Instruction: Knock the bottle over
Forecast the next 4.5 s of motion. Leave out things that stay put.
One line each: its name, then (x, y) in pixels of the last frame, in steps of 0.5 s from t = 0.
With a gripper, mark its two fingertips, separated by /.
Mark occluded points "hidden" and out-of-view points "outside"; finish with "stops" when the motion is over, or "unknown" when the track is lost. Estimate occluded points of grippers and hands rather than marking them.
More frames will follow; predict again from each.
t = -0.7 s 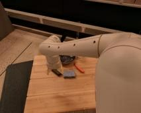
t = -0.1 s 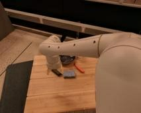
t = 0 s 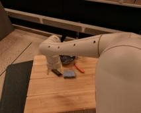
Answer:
robot's right gripper: (49, 74)/(63, 73) (49, 74)/(63, 73) (49, 74)/(63, 73) (50, 72)/(64, 71) (53, 61)/(66, 59) (52, 60)/(64, 58) (53, 60)/(65, 57) (51, 62)/(63, 57) (51, 60)/(62, 57) (51, 59)/(62, 56)

